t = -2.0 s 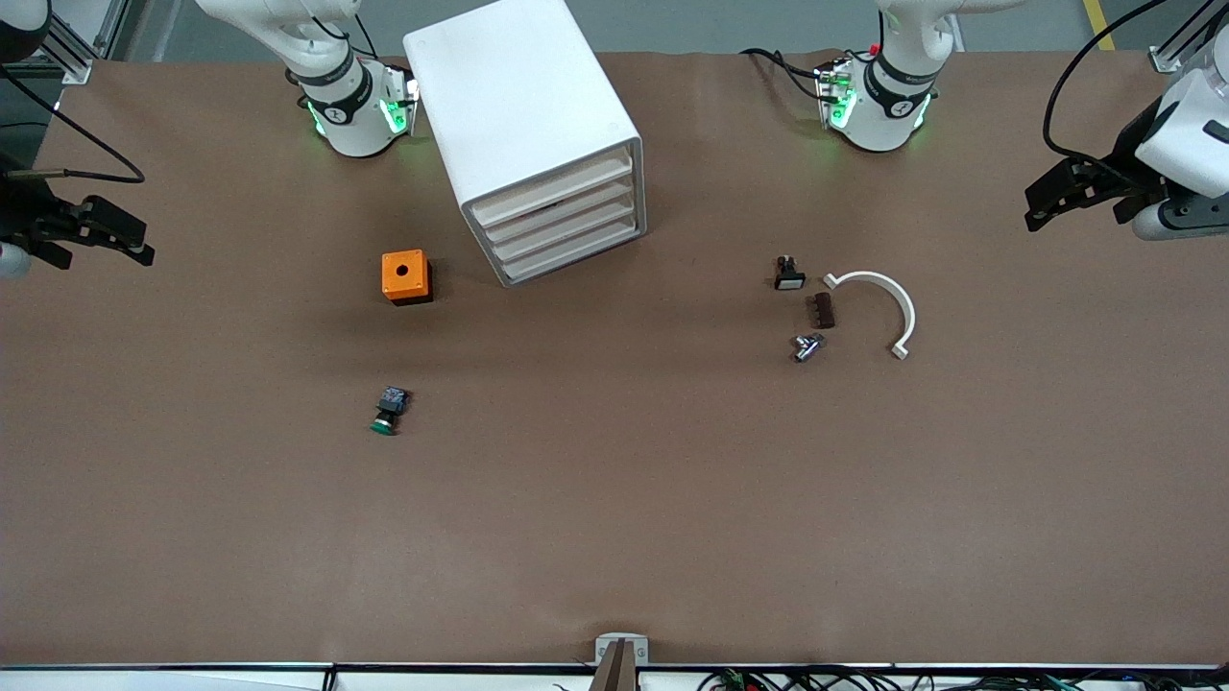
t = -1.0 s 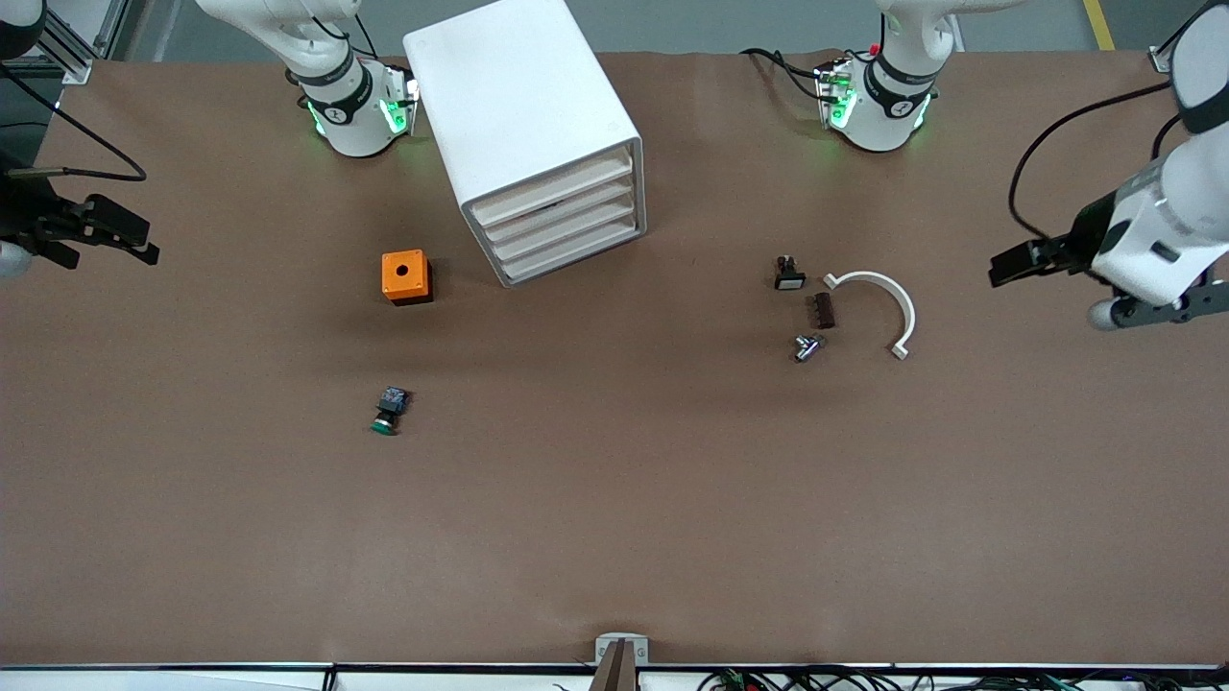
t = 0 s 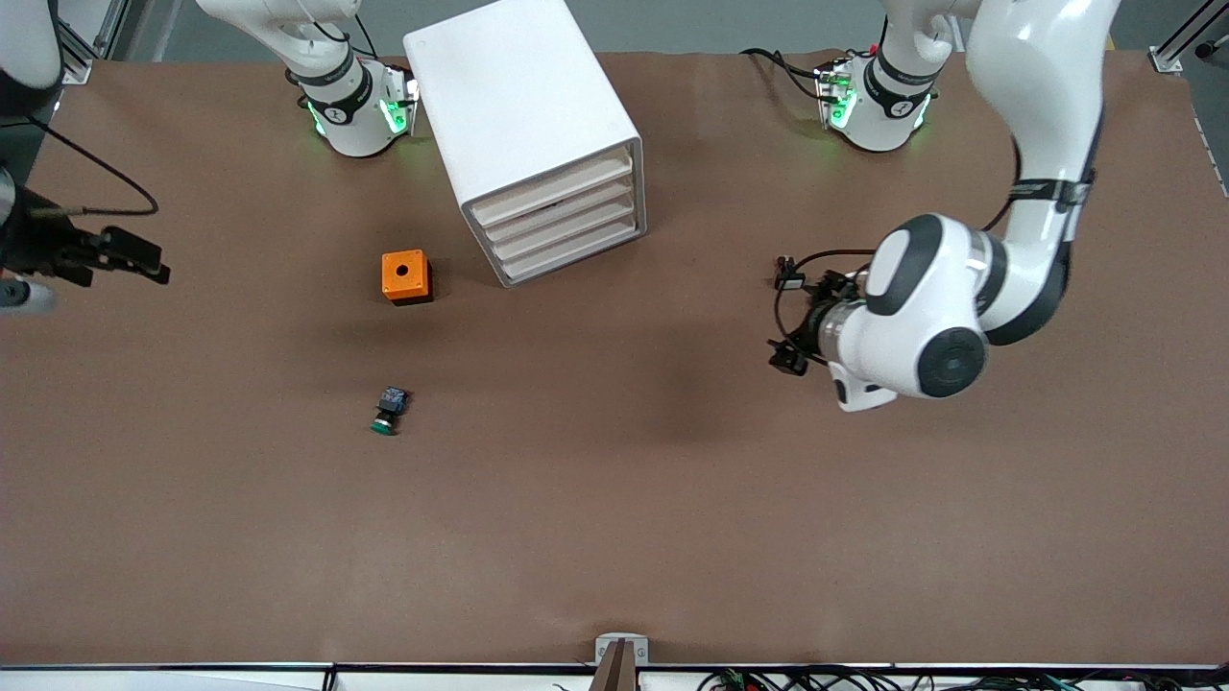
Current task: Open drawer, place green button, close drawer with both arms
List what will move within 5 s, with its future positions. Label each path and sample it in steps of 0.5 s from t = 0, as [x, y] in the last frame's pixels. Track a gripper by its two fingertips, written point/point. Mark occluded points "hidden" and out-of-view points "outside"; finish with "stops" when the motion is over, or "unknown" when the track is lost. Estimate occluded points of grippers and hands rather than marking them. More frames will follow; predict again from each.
green push button: [390, 411] [390, 411] [390, 411] [390, 411] [390, 411] [390, 411] [390, 407] [392, 398] [458, 350] [527, 316] [572, 296]
white drawer: [545, 196] [545, 196] [545, 196] [545, 196] [547, 200] [558, 222] [567, 243] [576, 262] stops
robot's left gripper: [769, 340]/[800, 290] [669, 298]/[677, 246] [611, 265]/[606, 226] [585, 237]/[579, 208] [581, 226]/[577, 209] [584, 235]/[582, 229] [610, 289]/[608, 283] [620, 319]/[614, 298] [674, 382]/[661, 338] [751, 422]/[744, 366] [776, 426]/[791, 369]
robot's right gripper: [95, 283]/[166, 280] [95, 314]/[162, 315] [153, 330]/[212, 339] [288, 385]/[336, 403] [345, 402]/[389, 422] [360, 407]/[403, 426] [372, 409]/[402, 423] [383, 398]/[400, 409] [438, 349]/[454, 364] [533, 299]/[545, 317] [565, 289]/[574, 309]

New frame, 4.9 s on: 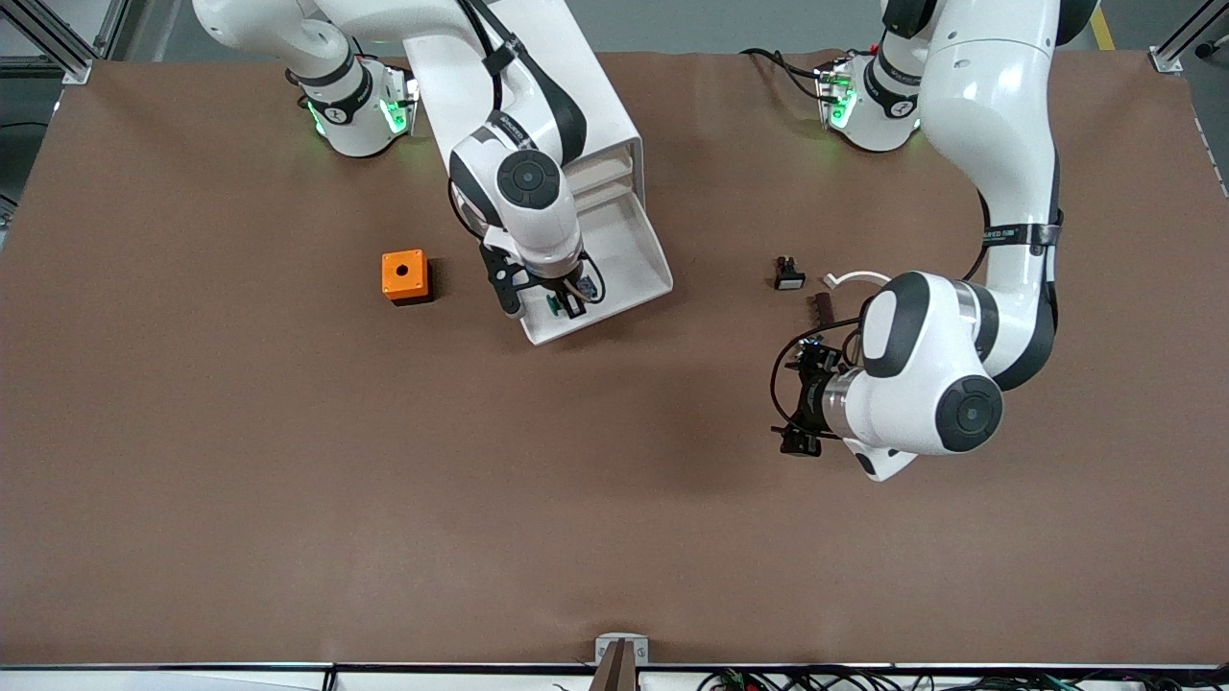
green push button: [572, 296] [572, 301] [572, 301] [561, 276] [551, 251] [546, 239] [541, 228] stops
white drawer: [576, 263] [576, 263] [576, 262] [565, 238] [555, 215] [550, 205] [545, 196] stops
robot's left gripper: [777, 427]/[789, 369] [736, 412]/[766, 365] [640, 383]/[678, 350] [599, 338]/[640, 313] [571, 297]/[609, 270] [556, 274]/[592, 245] [611, 355]/[645, 319] [753, 423]/[784, 376] [896, 385]/[937, 337] [989, 312]/[1039, 273] [1010, 262]/[1076, 240]
robot's right gripper: [565, 290]/[573, 309] [558, 279]/[582, 322] [451, 314]/[500, 345] [273, 333]/[335, 344] [152, 312]/[218, 312] [106, 302]/[175, 302] [77, 300]/[150, 300] [79, 283]/[152, 283] [54, 260]/[129, 261] [53, 273]/[130, 263] [57, 261]/[136, 249]

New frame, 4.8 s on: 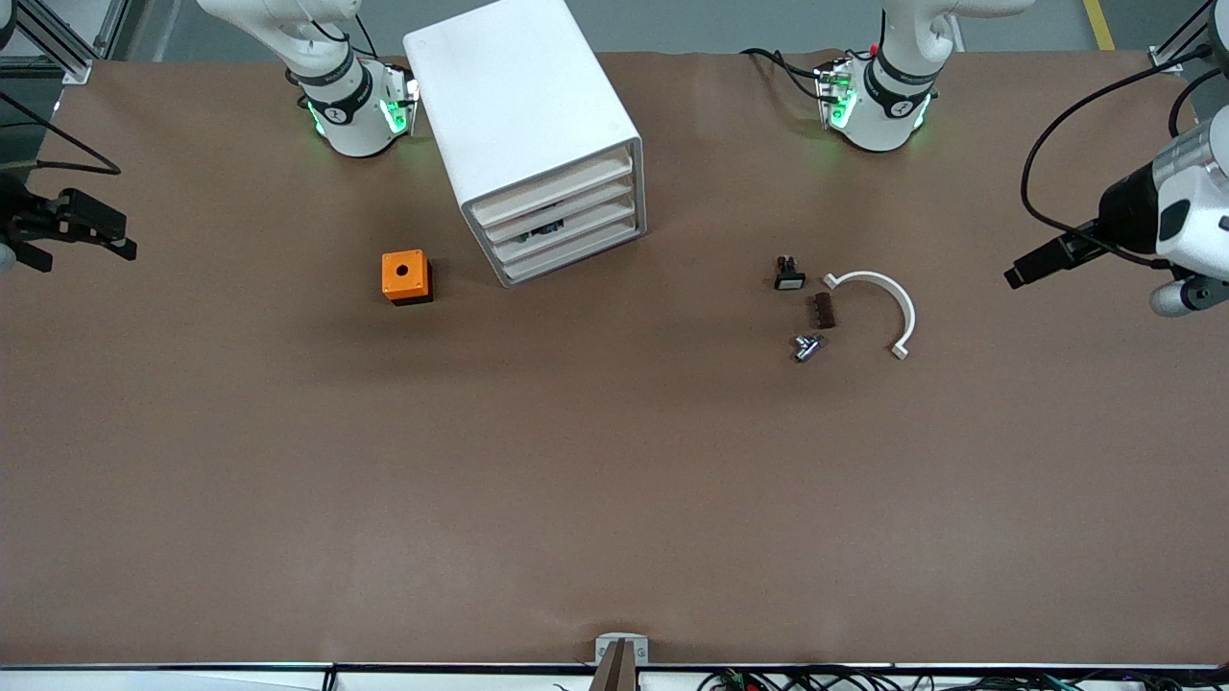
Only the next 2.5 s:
robot's left gripper: [1012, 280]/[1071, 253] [1001, 241]/[1073, 225] [1008, 227]/[1082, 213] [1011, 222]/[1088, 213] [1023, 213]/[1102, 204] unknown

